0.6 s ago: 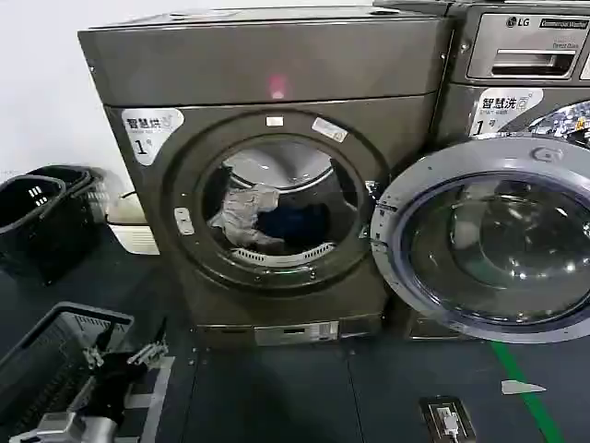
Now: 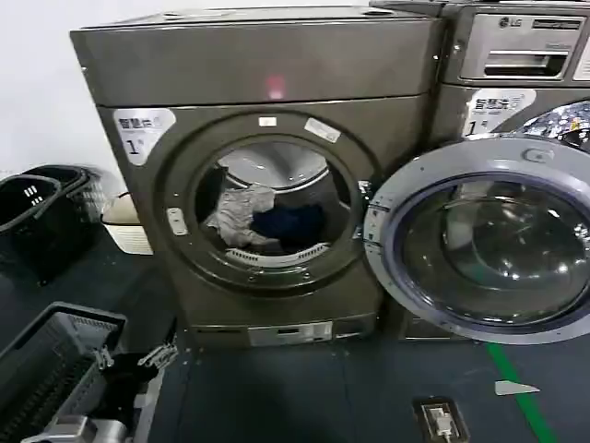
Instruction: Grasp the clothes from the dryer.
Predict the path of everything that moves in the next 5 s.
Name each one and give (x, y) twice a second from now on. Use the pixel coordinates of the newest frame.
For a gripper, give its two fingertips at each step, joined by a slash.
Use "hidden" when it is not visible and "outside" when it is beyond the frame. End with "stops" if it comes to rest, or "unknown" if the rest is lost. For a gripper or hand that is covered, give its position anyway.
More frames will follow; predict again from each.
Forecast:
light grey garment: (240, 217) (225, 217) (211, 218) (202, 221) (197, 226) (191, 239) (185, 254) (180, 268) (177, 284) (175, 297) (175, 297)
left gripper: (124, 325)/(175, 318) (127, 320)/(179, 316) (130, 316)/(183, 314) (136, 312)/(188, 312) (142, 308)/(194, 310) (145, 305)/(197, 308) (146, 306)/(197, 308) (146, 306)/(197, 308) (146, 305)/(198, 308) (149, 299)/(199, 301) (159, 271)/(202, 274)

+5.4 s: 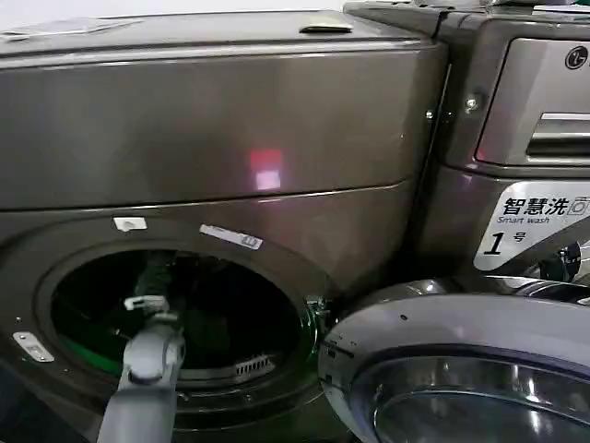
light grey garment: (175, 297) (175, 297) (175, 297) (175, 297) (175, 297) (175, 297) (175, 297) (175, 297) (187, 293) (202, 285) (211, 267)
left gripper: (163, 254)/(203, 258) (171, 244)/(208, 248) (178, 249)/(214, 254) (178, 263)/(216, 268) (163, 269)/(200, 271) (163, 277)/(191, 278) (174, 281)/(184, 282) (177, 280)/(183, 281) (187, 269)/(193, 270) (197, 254)/(203, 256) (197, 237)/(204, 239)

